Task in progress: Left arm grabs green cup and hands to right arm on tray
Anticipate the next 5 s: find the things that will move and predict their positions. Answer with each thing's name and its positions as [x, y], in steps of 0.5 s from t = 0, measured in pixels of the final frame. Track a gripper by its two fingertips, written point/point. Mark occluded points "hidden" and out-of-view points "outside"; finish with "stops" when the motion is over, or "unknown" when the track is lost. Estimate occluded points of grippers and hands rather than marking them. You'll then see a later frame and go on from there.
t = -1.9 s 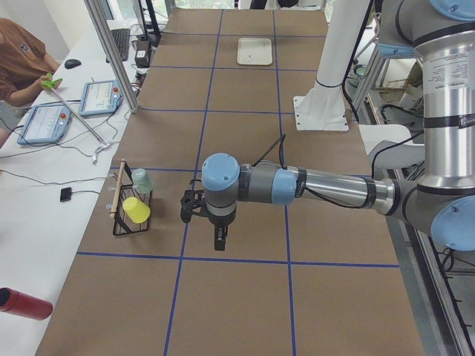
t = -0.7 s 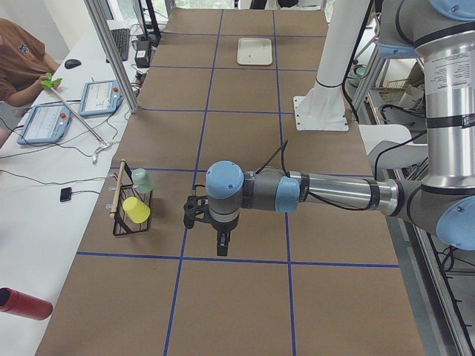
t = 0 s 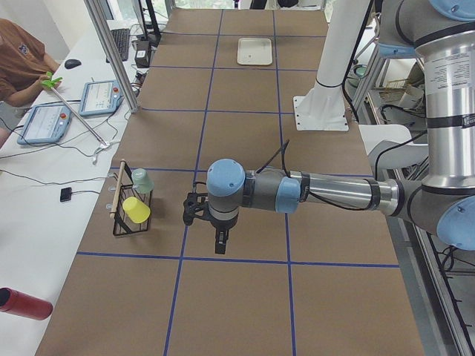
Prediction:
robot's left gripper: [221, 248]/[225, 221] [223, 246]/[226, 219] [214, 237]/[219, 211] [190, 201]/[195, 178] [161, 179]/[167, 159] [150, 176]/[157, 159] [146, 183]/[153, 166] [142, 183]/[149, 166] [139, 183]/[146, 167] stops

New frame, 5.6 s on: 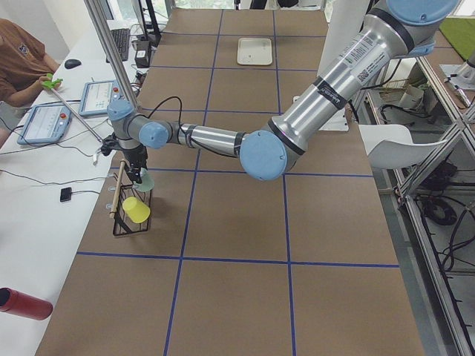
pale green cup: [143, 180] [149, 159] [155, 139] [173, 110] [200, 74] [210, 59] [217, 47] [225, 34] [242, 26] [246, 24] [248, 18]
robot's left gripper: [137, 181]/[142, 169] [125, 167]/[130, 155] [145, 143]/[149, 130] [182, 104]/[179, 91] [208, 76]/[203, 62] [215, 58]/[210, 43] [220, 43]/[214, 27] [232, 43]/[225, 28] [247, 37]/[240, 24] [251, 31]/[244, 18] [253, 27]/[246, 15]
robot's right gripper: [237, 11]/[235, 6] [236, 11]/[235, 6] [235, 11]/[233, 5] [233, 12]/[230, 6] [230, 18]/[227, 13] [230, 24]/[228, 22] [228, 26]/[228, 29] [232, 25]/[233, 32] [235, 20]/[236, 31] [243, 20]/[247, 36] [249, 19]/[253, 37]

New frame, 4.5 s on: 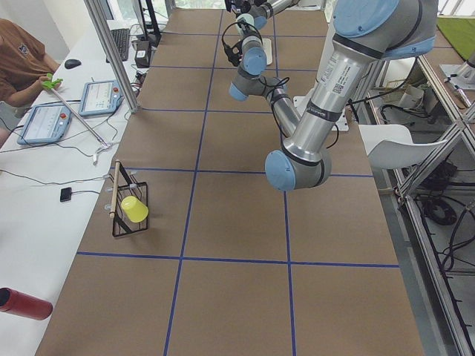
pale green cup: [246, 24] [248, 18] [250, 16] [251, 15] [251, 15] [252, 15] [251, 17] [251, 18] [250, 23] [247, 37] [245, 40]
robot's left gripper: [251, 31]/[244, 18] [253, 27]/[246, 15] [255, 26]/[247, 13] [255, 25]/[248, 13] [256, 26]/[249, 14] [256, 27]/[249, 16] [256, 28]/[249, 15] [257, 30]/[247, 13] [240, 49]/[230, 30] [217, 73]/[209, 52] [208, 96]/[201, 74]
robot's right gripper: [244, 20]/[247, 36] [249, 19]/[253, 37] [250, 19]/[253, 36] [251, 19]/[254, 35] [252, 24]/[253, 31] [253, 23]/[254, 30] [254, 26]/[254, 27] [254, 25]/[255, 26] [251, 30]/[251, 31] [247, 42]/[247, 43] [243, 45]/[243, 46]

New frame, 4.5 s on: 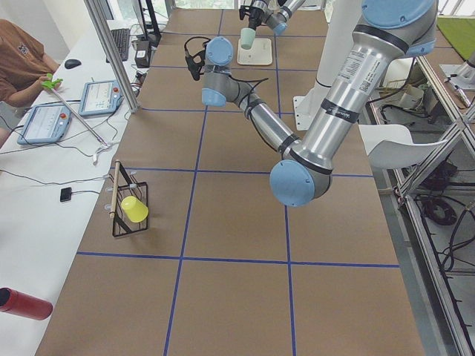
robot's left gripper: [217, 74]/[208, 53] [208, 97]/[201, 75] [206, 100]/[199, 78] [206, 99]/[199, 77] [206, 99]/[199, 77] [206, 99]/[199, 77] [203, 111]/[198, 88] [192, 156]/[193, 133] [192, 209]/[200, 186] [209, 234]/[217, 211] [219, 230]/[225, 205]
robot's right gripper: [247, 42]/[247, 43] [242, 45]/[242, 45] [242, 42]/[242, 42] [248, 39]/[248, 39] [250, 42]/[250, 42] [250, 42]/[250, 41] [246, 34]/[248, 30] [239, 19]/[240, 14] [231, 7]/[232, 1] stops

